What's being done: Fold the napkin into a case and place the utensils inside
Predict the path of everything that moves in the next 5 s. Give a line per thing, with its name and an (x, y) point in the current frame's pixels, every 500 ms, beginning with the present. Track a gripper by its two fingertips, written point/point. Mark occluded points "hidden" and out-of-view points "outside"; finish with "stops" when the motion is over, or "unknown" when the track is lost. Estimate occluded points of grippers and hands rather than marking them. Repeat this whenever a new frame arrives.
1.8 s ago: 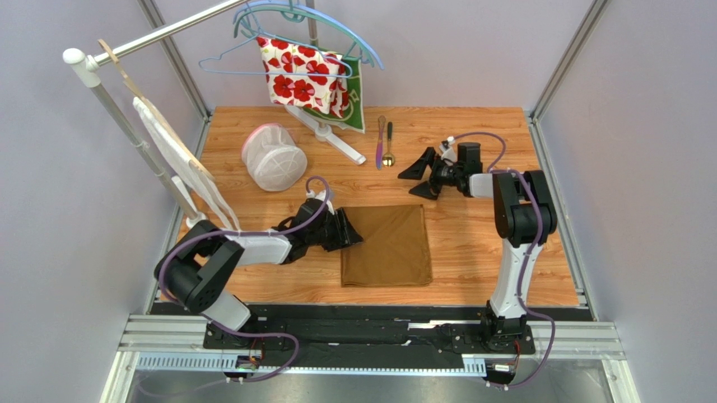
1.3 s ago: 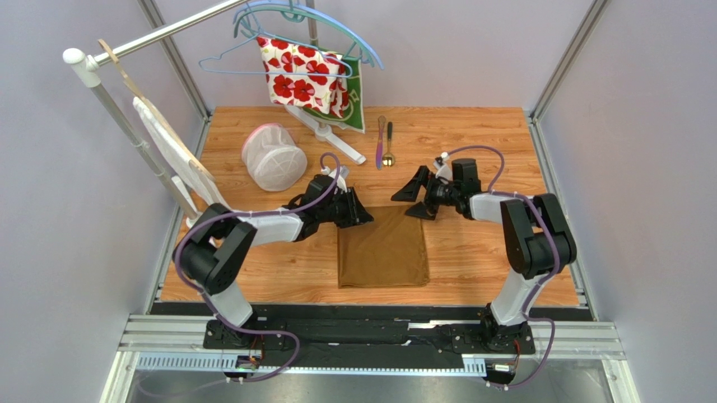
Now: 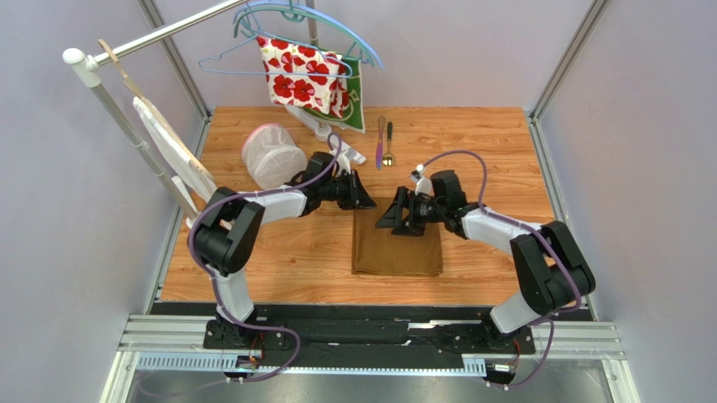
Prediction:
robot's left gripper: (375, 205)/(376, 205) (368, 211)/(368, 211) (368, 212)/(368, 212) (368, 212)/(368, 212) (368, 212)/(368, 212) (364, 209)/(366, 209) (371, 210)/(375, 210) (365, 245)/(370, 245) stops
robot's right gripper: (376, 224)/(391, 230) (346, 235)/(358, 241) (337, 240)/(348, 245) (329, 254)/(337, 258) (329, 274)/(336, 279) (354, 245)/(374, 250) (437, 271)/(453, 280) (443, 275)/(453, 279) (444, 276)/(449, 278) (446, 275)/(447, 275) (432, 261)/(432, 261)

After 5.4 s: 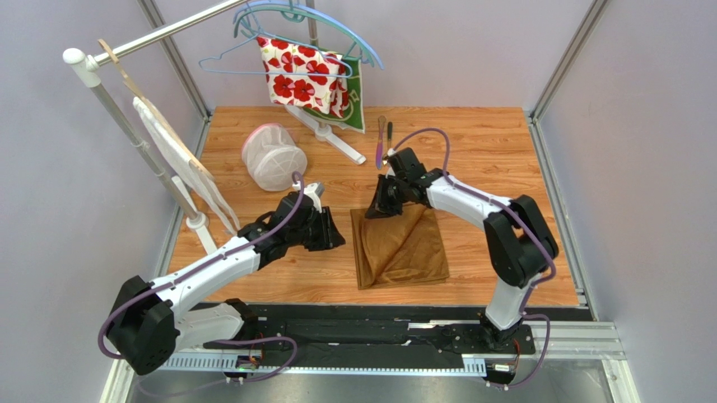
robot's left gripper: (338, 242)/(344, 241) (336, 242)/(342, 241) (337, 245)/(344, 244) (347, 246)/(355, 246) (376, 261)/(376, 261) (373, 275)/(373, 275) (374, 279)/(374, 279) (373, 281)/(374, 281) (373, 282)/(374, 282) (368, 286)/(369, 285) (367, 287)/(368, 287)
robot's right gripper: (368, 215)/(368, 215) (360, 217)/(360, 217) (355, 211)/(356, 212) (350, 207)/(361, 211) (372, 203)/(389, 209) (387, 226)/(403, 234) (387, 216)/(401, 225) (394, 207)/(406, 218) (406, 198)/(414, 211) (408, 193)/(416, 207) (408, 192)/(417, 206)

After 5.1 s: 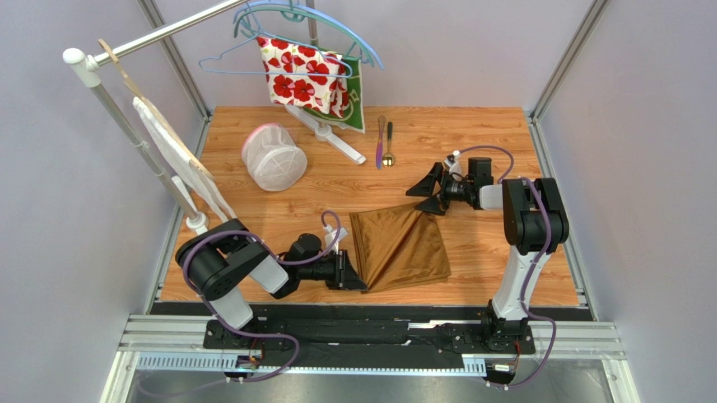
brown napkin: (400, 246) (404, 239) (406, 238) (406, 238) (406, 238) (406, 237) (406, 237) (406, 238) (405, 238) (362, 239) (284, 241)
robot's left gripper: (365, 287)/(367, 287) (349, 243)/(363, 242) (340, 214)/(358, 212) (344, 219)/(361, 218) (353, 213)/(359, 212) (359, 211)/(359, 211) (361, 211)/(361, 211) (360, 211)/(360, 211) (360, 212)/(360, 212) (337, 206)/(337, 206) (278, 189)/(278, 189)
robot's right gripper: (408, 192)/(417, 206) (400, 190)/(418, 200) (403, 208)/(431, 209) (399, 250)/(427, 246) (379, 269)/(406, 259) (360, 280)/(373, 272) (364, 281)/(375, 275) (367, 281)/(375, 277) (370, 279)/(370, 279) (343, 283)/(344, 282) (269, 285)/(269, 285)

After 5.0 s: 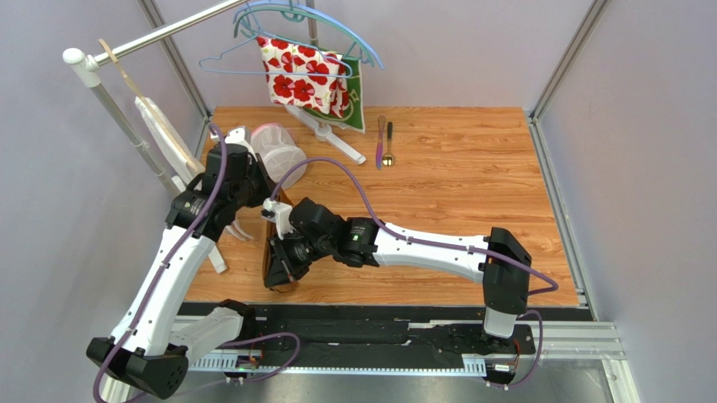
brown napkin: (278, 241) (312, 242) (354, 238) (372, 231) (375, 231) (375, 231) (375, 231) (375, 231) (376, 231) (377, 231) (386, 233)
robot's left gripper: (277, 187)/(277, 187) (346, 184)/(346, 184) (394, 191)/(394, 191) (407, 177)/(426, 178) (381, 211)/(394, 214) (404, 247)/(415, 252) (405, 252)/(421, 256) (407, 255)/(423, 260) (408, 258)/(421, 263) (413, 262)/(413, 262) (429, 256)/(429, 256)
robot's right gripper: (266, 284)/(266, 284) (332, 262)/(332, 262) (390, 261)/(390, 261) (414, 270)/(430, 276) (422, 231)/(434, 236) (418, 195)/(423, 199) (411, 196)/(416, 199) (410, 197)/(414, 199) (412, 196)/(412, 197) (410, 195)/(411, 195) (416, 191)/(416, 191)

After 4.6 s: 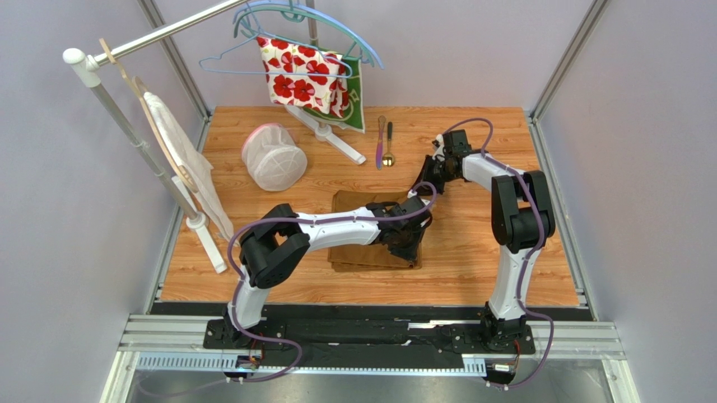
robot's left gripper: (414, 261)/(414, 261) (432, 255)/(432, 255) (418, 235)/(428, 238) (423, 208)/(423, 208) (421, 208)/(421, 208) (410, 199)/(421, 202) (410, 192)/(420, 194) (414, 197)/(424, 199) (419, 199)/(419, 199) stops
robot's right gripper: (410, 194)/(410, 194) (417, 192)/(418, 192) (426, 192)/(440, 200) (439, 234)/(441, 235) (428, 232)/(429, 233) (433, 224)/(436, 225) (431, 199)/(433, 200) (428, 199)/(429, 200) stops

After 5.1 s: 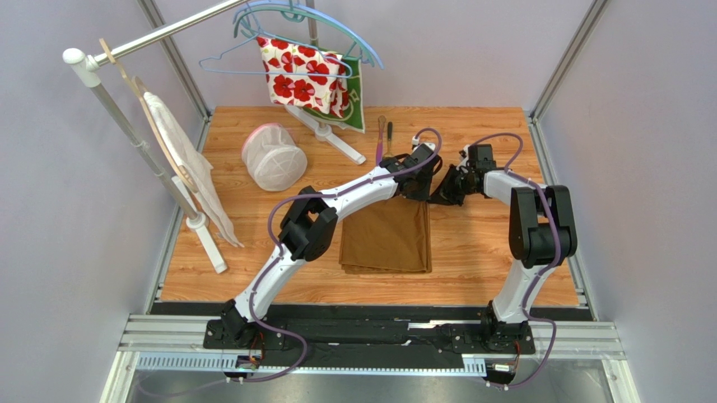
robot's left gripper: (424, 198)/(424, 198) (425, 198)/(425, 198) (430, 196)/(430, 196) (423, 204)/(433, 205) (423, 233)/(423, 233) (437, 262)/(437, 262) (425, 257)/(425, 257) (416, 266)/(416, 266) (430, 270)/(430, 270) (409, 245)/(409, 245) (377, 205)/(377, 205)
robot's right gripper: (429, 200)/(429, 200) (428, 205)/(428, 206) (435, 203)/(435, 203) (445, 215)/(446, 215) (432, 211)/(433, 212) (430, 212)/(430, 213) (441, 224)/(443, 225) (437, 267)/(438, 267) (434, 266)/(434, 266) (437, 253)/(438, 254) (425, 260)/(425, 260)

